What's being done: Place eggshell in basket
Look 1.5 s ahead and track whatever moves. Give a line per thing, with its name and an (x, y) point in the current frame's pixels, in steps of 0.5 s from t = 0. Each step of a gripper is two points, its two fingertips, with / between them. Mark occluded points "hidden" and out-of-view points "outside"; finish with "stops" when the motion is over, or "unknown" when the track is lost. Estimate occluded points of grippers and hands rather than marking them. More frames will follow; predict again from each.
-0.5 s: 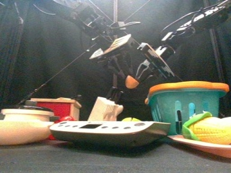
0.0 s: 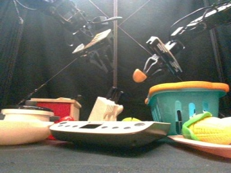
brown eggshell half: (139, 76) (166, 84) hidden hidden
robot's left gripper: (102, 68)/(113, 65) (82, 69)/(90, 64) (74, 68)/(81, 63) (64, 70)/(68, 65)
robot's right gripper: (143, 74)/(145, 77) (167, 84)/(171, 87) (161, 96)/(175, 103) (157, 89)/(170, 97)

